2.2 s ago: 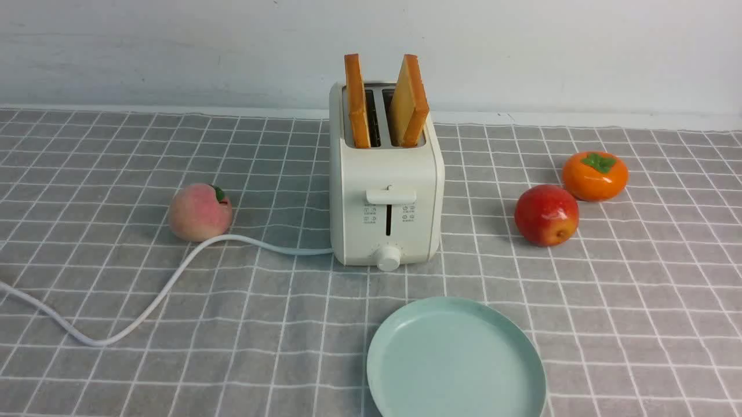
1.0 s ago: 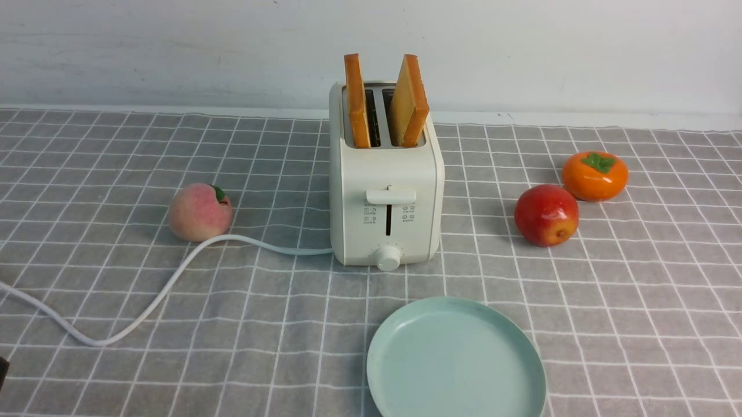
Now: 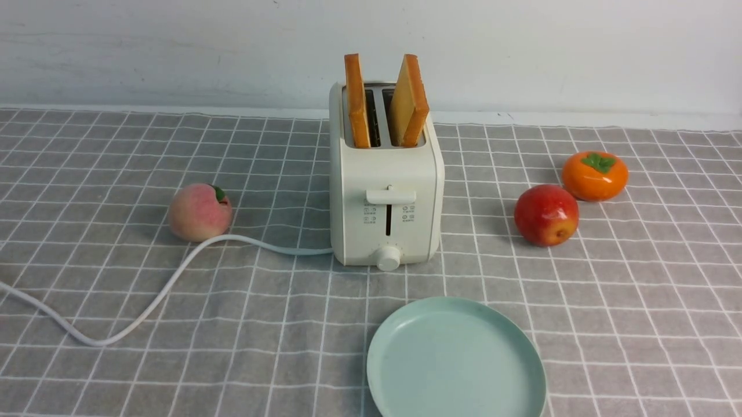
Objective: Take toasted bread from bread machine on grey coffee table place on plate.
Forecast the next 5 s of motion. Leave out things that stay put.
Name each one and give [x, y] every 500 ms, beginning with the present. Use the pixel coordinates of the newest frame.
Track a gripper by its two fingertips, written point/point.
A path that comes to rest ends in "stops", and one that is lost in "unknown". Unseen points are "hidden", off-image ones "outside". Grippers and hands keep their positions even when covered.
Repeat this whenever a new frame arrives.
toast slice: [408, 111] [408, 111] [408, 111] [408, 111] [514, 126] [552, 220] [453, 339] [443, 356] [452, 362] stops
robot's left gripper: outside [128, 334]/[158, 329] [158, 333]/[186, 325] [158, 337]/[186, 329] [154, 341]/[182, 333] [152, 341]/[181, 333] [165, 343]/[192, 334] [178, 337]/[204, 326] [230, 211]/[254, 206] [300, 67]/[338, 50] [337, 94]/[391, 78]
robot's right gripper: outside [717, 293]/outside [445, 126]/[477, 129] [392, 96]/[423, 100] [442, 10]/[453, 11] [576, 170]/[588, 170] [448, 305]/[457, 306] [477, 298]/[511, 304] [584, 241]/[608, 235] [729, 302]/outside [738, 329]/outside

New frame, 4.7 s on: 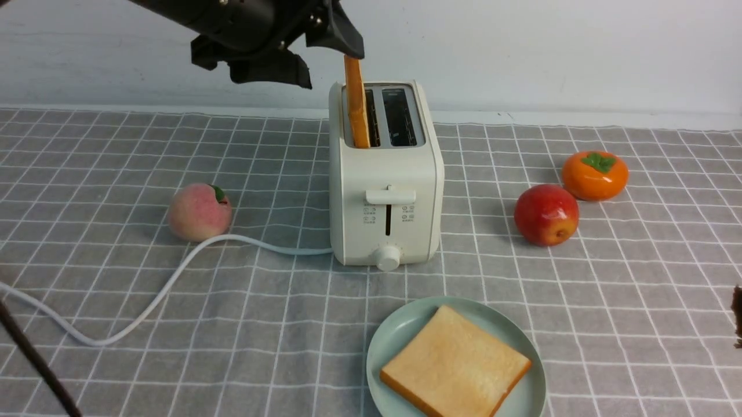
toast slice: [357, 111] [357, 111] [355, 111] [353, 110] [335, 21] [435, 224] [483, 346] [457, 356] [446, 360] stops
robot's left gripper: [312, 75]/[362, 51] [323, 111]/[377, 95] [341, 111]/[390, 92] [354, 112]/[363, 109] outside [405, 186]/[416, 184] [450, 320]/[467, 321] [327, 245]/[399, 260] [206, 275]/[222, 277] [214, 395]/[215, 395] [237, 357]/[237, 357]
robot's right gripper: outside [739, 331]/outside outside outside outside outside outside outside outside outside outside

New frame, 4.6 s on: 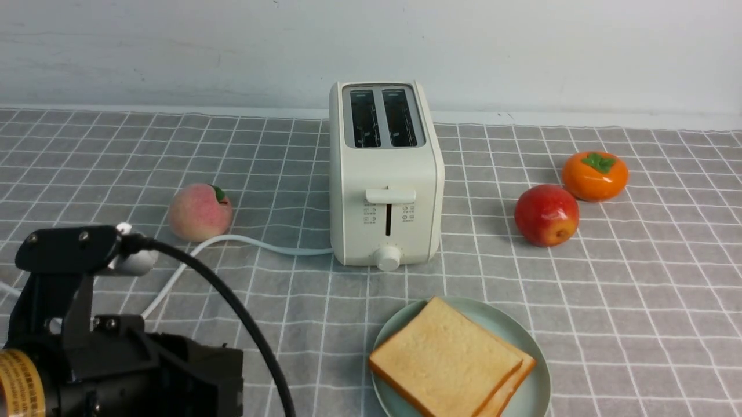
robot's left gripper: [230, 370]/[230, 370] [237, 357]/[237, 357] [237, 357]/[237, 357] [169, 382]/[170, 383] outside outside stops

